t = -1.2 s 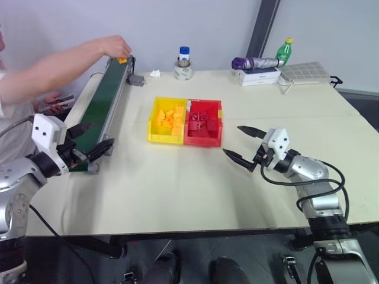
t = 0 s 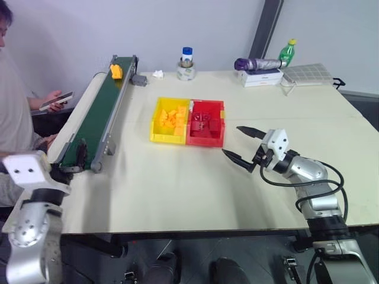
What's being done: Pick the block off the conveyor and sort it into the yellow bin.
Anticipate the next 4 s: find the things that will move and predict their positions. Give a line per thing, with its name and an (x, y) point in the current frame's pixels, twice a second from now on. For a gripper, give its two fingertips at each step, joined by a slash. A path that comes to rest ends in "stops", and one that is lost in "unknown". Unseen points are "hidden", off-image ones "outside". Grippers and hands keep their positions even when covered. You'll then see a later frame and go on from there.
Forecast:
yellow-orange toy block: (117, 72) (115, 78) (112, 86) (107, 94) (102, 103) (97, 112) (115, 111) (136, 118) (158, 126)
left robot gripper: (45, 144)/(83, 140) (58, 141)/(92, 139) (60, 122)/(92, 120) (75, 102)/(103, 102) (83, 105)/(105, 105) (89, 112)/(103, 112) (102, 109)/(119, 113) (118, 114)/(136, 123) (133, 119)/(153, 134)

